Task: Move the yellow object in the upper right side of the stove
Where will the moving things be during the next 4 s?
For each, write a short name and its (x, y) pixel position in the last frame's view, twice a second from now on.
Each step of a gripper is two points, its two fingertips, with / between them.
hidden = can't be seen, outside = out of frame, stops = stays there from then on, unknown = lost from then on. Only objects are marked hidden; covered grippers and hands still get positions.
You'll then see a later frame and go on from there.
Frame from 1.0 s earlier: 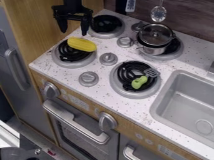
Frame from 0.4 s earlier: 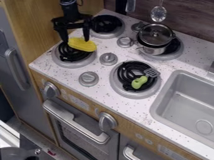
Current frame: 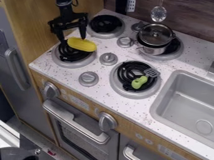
yellow toy corn cob: (82, 44) (87, 43) (92, 42) (93, 38) (90, 32) (96, 29) (103, 26) (108, 23) (109, 24)
black robot gripper: (64, 44)/(83, 39) (74, 47)/(92, 42) (84, 49)/(100, 45) (87, 45)/(101, 43) (85, 36)/(98, 38) (88, 35)/(102, 38) (91, 34)/(107, 37) (90, 33)/(107, 37) (79, 33)/(97, 39)

